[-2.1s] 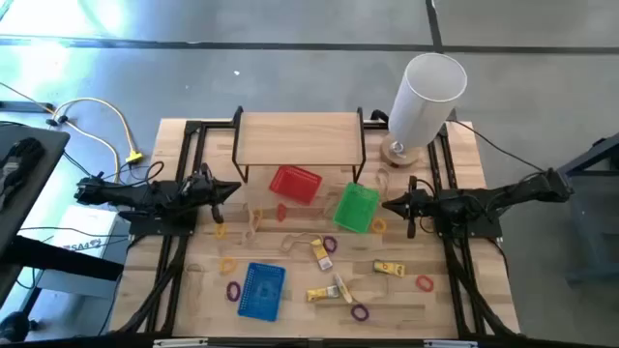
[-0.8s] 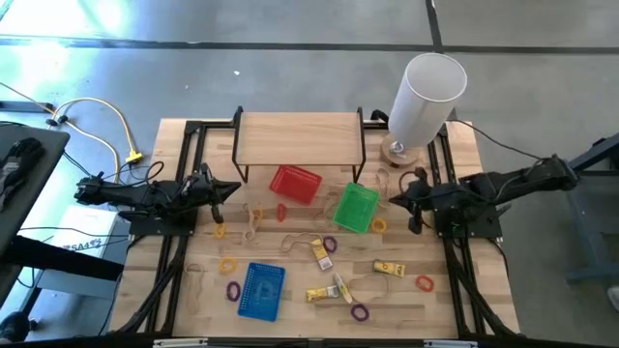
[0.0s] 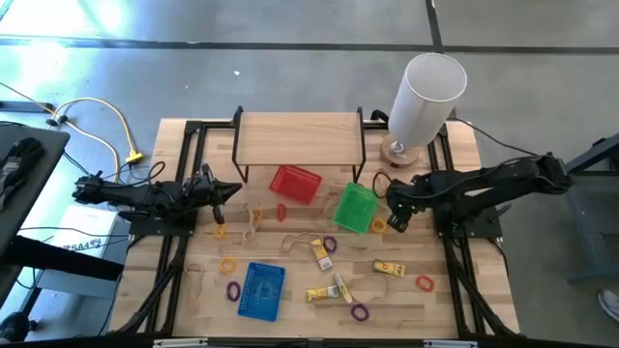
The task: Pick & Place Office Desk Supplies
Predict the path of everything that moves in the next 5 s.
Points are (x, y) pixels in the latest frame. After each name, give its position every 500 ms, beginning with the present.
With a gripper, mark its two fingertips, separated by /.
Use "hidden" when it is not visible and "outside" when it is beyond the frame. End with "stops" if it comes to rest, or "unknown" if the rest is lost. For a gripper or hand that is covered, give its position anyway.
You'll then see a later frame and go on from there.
robot's left gripper: (243, 186)/(243, 186) (245, 188)/(245, 188) (245, 188)/(245, 188) (245, 188)/(245, 188) (245, 188)/(245, 188) (245, 188)/(245, 188) (245, 189)/(245, 189) (245, 185)/(246, 190) (250, 201)/(249, 211) (256, 201)/(255, 212) (267, 207)/(266, 218)
robot's right gripper: (394, 212)/(398, 204) (392, 212)/(396, 201) (384, 211)/(386, 201) (385, 209)/(387, 199) (385, 209)/(386, 204) (392, 207)/(392, 207) (410, 201)/(410, 201) (403, 213)/(403, 213) (375, 248)/(375, 248) (345, 249)/(345, 249) (334, 255)/(334, 254)

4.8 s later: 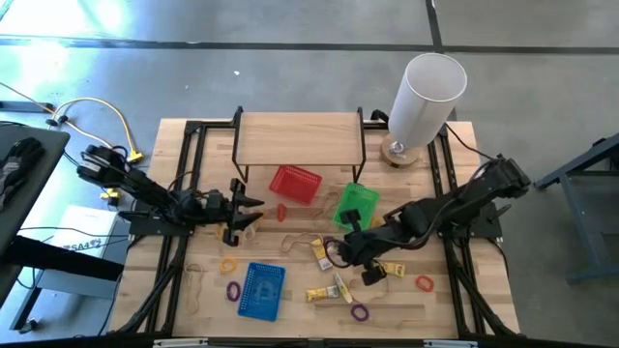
beige rubber band: hidden (326, 246) (310, 233) (295, 221) (291, 223) (289, 225) (289, 225) (288, 217) stops
robot's left gripper: (264, 205)/(263, 216) (278, 212)/(275, 230) (283, 204)/(281, 225) (284, 207)/(282, 229) (285, 204)/(284, 225) (285, 202)/(286, 222) (286, 207)/(285, 225) (287, 206)/(286, 225) (288, 208)/(287, 221) (288, 212)/(288, 213) (288, 212)/(288, 212)
robot's right gripper: (338, 254)/(338, 253) (327, 252)/(327, 251) (302, 237)/(302, 236) (291, 223)/(291, 223) (286, 223)/(286, 222) (285, 228)/(285, 228) (285, 227)/(285, 227) (285, 219)/(285, 219) (284, 218)/(284, 217) (286, 218)/(286, 218) (293, 219)/(292, 208)

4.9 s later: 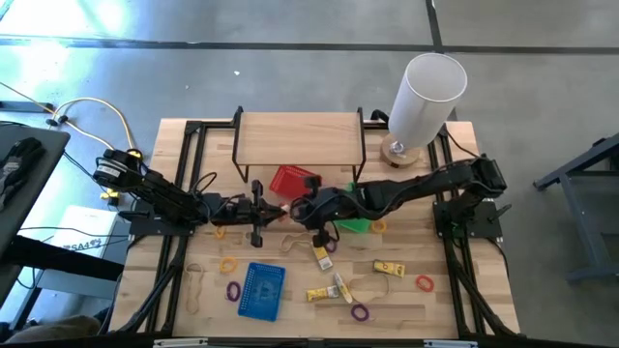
beige rubber band: (289, 214) (293, 221) (292, 232) (277, 246) (264, 262) (263, 277) (265, 282) (266, 286) (265, 290) stops
robot's left gripper: (288, 213)/(288, 213) (297, 216)/(297, 216) (294, 224)/(294, 224) (271, 231)/(271, 231) (261, 246)/(261, 246) (258, 266)/(258, 266) (258, 281)/(258, 281) (263, 288)/(263, 288) (262, 293)/(262, 293) (258, 292)/(259, 292) (257, 288)/(262, 294)
robot's right gripper: (291, 217)/(290, 209) (314, 211)/(316, 197) (355, 212)/(359, 201) (375, 224)/(381, 213) (378, 240)/(384, 227) (376, 238)/(382, 226) (375, 241)/(381, 228) stops

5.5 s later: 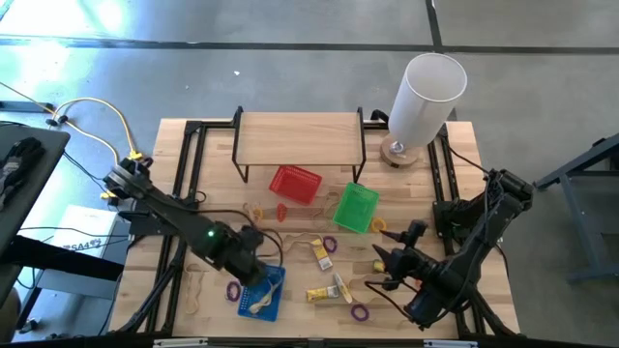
robot's left gripper: (246, 254)/(251, 260) (233, 217)/(238, 224) (232, 207)/(239, 220) (215, 197)/(224, 208) (214, 208)/(224, 217) (212, 216)/(223, 222) (211, 216)/(222, 223) (215, 215)/(224, 223) (215, 219)/(224, 227) (213, 223)/(223, 231) (219, 227)/(221, 228)
robot's right gripper: (374, 242)/(380, 230) (368, 235)/(375, 223) (369, 234)/(374, 222) (369, 236)/(375, 223) (359, 245)/(363, 233) (357, 249)/(360, 237) stops

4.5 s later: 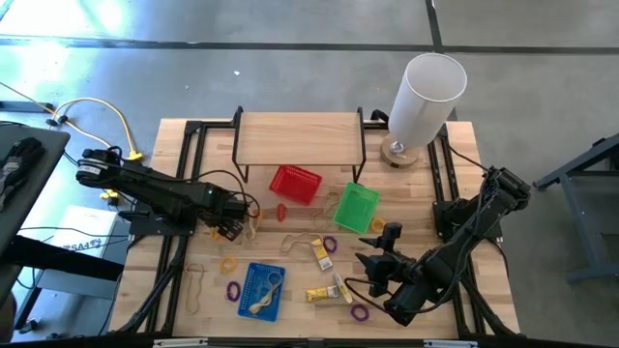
yellow hair tie: (216, 231) (218, 231) (222, 226) hidden hidden hidden (291, 222) (301, 218) (310, 218) (318, 220) (327, 222)
robot's left gripper: (213, 223)/(223, 231) (219, 227)/(221, 228) (228, 222)/(229, 223) (240, 212)/(241, 213) (280, 208)/(280, 208) (293, 213)/(293, 214) (294, 217)/(294, 218) (299, 217)/(299, 218) (327, 218)/(328, 219) stops
robot's right gripper: (357, 252)/(360, 238) (357, 252)/(360, 238) (357, 252)/(360, 238) (356, 252)/(359, 239) (344, 241)/(351, 228) (323, 231)/(329, 219) (327, 237)/(329, 226) (333, 242)/(335, 229) (324, 236)/(326, 224) (318, 231)/(322, 219) (320, 225)/(322, 219)

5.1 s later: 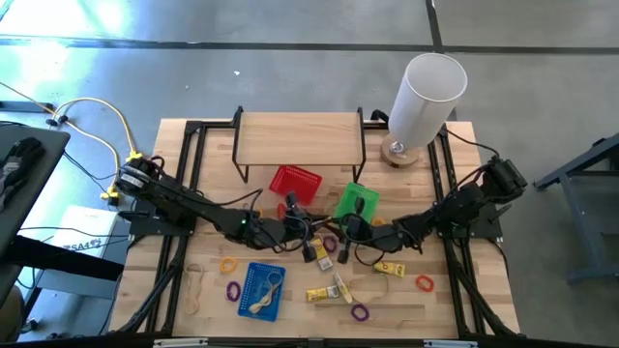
yellow hair tie: (327, 222) (327, 224) (329, 226) (338, 219) (347, 212) (354, 207) stops
robot's left gripper: (331, 218)/(331, 219) (331, 219)/(332, 226) (322, 215)/(327, 229) (307, 231)/(310, 246) (309, 253)/(307, 268) stops
robot's right gripper: (321, 223)/(322, 221) (321, 224)/(321, 223) (325, 230)/(325, 229) (345, 219)/(345, 218) (354, 206)/(354, 205) (353, 212)/(357, 208) (343, 212)/(350, 201) (350, 255)/(350, 241) (362, 279)/(360, 266) (355, 274)/(352, 257) (357, 273)/(354, 252)

